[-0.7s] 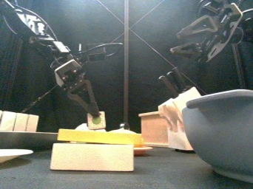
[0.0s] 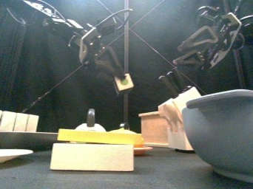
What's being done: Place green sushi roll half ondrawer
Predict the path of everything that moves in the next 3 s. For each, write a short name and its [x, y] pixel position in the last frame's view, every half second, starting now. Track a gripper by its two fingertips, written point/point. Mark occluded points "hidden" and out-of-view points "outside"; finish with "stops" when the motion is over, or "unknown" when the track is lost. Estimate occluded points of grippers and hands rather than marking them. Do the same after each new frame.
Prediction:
green sushi roll half: [124, 84] [141, 90] [155, 102] [156, 105] [155, 107] stops
left gripper: [124, 79]/[119, 84] [142, 86]/[134, 91] [157, 98]/[148, 101] [158, 101]/[148, 103] stops
right gripper: [178, 49]/[173, 62] [185, 70]/[185, 80] [189, 80]/[191, 89] stops

